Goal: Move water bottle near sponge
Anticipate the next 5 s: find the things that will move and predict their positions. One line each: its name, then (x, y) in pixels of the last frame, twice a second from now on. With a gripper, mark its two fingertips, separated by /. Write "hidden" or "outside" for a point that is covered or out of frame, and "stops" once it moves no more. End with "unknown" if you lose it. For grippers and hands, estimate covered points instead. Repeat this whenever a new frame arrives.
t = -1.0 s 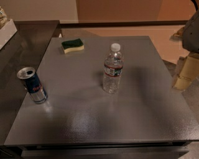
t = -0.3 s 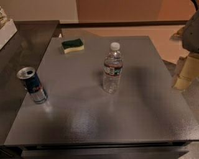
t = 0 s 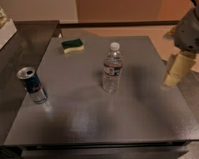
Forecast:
clear plastic water bottle: (113, 70) (113, 70) (113, 70) (113, 70) (113, 70) (113, 70) (111, 68) (109, 58) (106, 46) (102, 41) (96, 39)
robot gripper with beige fingers: (166, 87)/(165, 37) (142, 82)/(147, 36) (127, 80)/(135, 37) (121, 82)/(129, 40) (115, 84)/(122, 42) (110, 75)/(114, 56) (107, 71)/(110, 59) (104, 59)/(107, 49) (101, 47)/(104, 38) (96, 42)/(100, 33) (91, 39)/(95, 31)

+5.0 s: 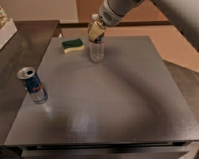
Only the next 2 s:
clear plastic water bottle: (96, 39) (92, 37) (89, 37) (87, 38) (86, 38)
robot gripper with beige fingers: (91, 39)/(95, 31) (86, 36)/(90, 29) (84, 36)/(88, 29) (82, 37)/(86, 30) (81, 37)/(85, 30)

